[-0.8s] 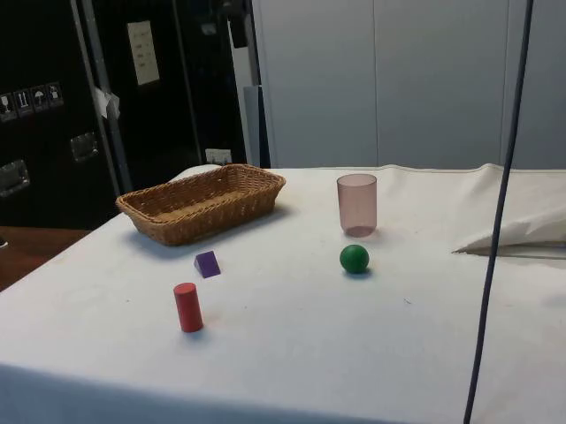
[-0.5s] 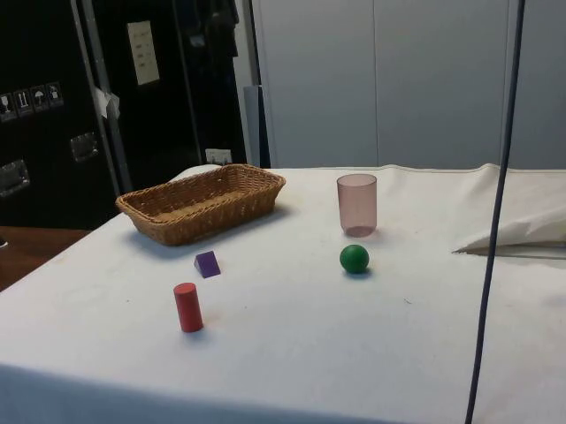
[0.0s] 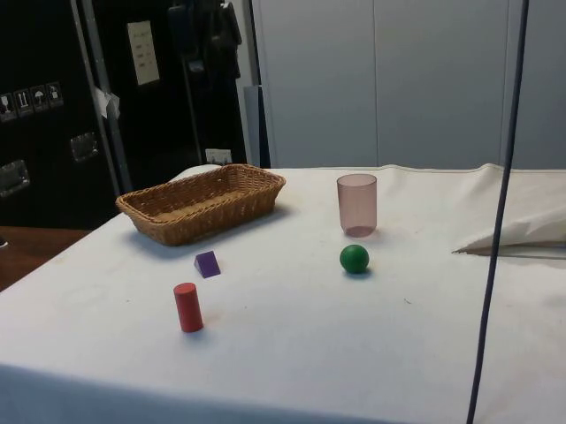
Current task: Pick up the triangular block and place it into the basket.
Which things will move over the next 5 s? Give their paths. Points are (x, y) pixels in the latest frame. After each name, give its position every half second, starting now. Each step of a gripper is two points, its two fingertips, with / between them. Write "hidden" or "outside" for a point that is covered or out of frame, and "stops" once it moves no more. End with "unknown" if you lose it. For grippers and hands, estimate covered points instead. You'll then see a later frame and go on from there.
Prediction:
black robot gripper: (197, 73)/(233, 78) (185, 90)/(224, 87) (175, 124)/(217, 116) (168, 158)/(213, 144) (171, 188)/(216, 171) (174, 218)/(219, 198) (178, 242)/(222, 221) (179, 254)/(224, 231) (180, 265)/(227, 242) (195, 272)/(217, 261) (192, 261)/(210, 251)

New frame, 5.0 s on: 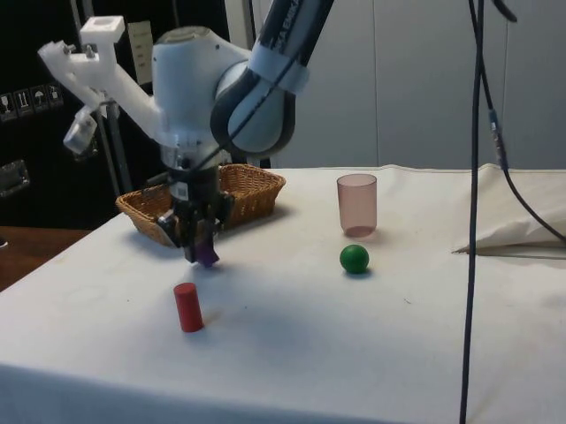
purple triangular block: (205, 254) (196, 227) (188, 191) (190, 175) (192, 160) (201, 166) (210, 179) (220, 192) (224, 196) (228, 199) (232, 203)
black robot gripper: (192, 261)/(210, 251) (183, 232)/(202, 223) (175, 196)/(195, 187) (178, 180)/(197, 172) (180, 165)/(199, 157) (188, 174)/(208, 165) (197, 189)/(218, 179) (206, 204)/(229, 193) (203, 202)/(232, 190) (200, 201)/(235, 186) (197, 199)/(238, 182)

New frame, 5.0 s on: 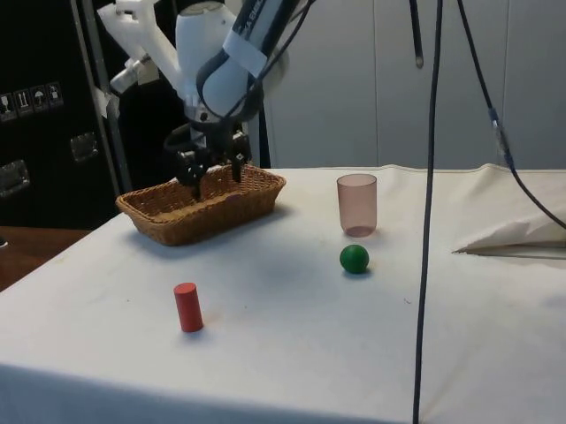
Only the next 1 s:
black robot gripper: (197, 199)/(238, 182) (208, 187)/(247, 168) (218, 175)/(256, 154)

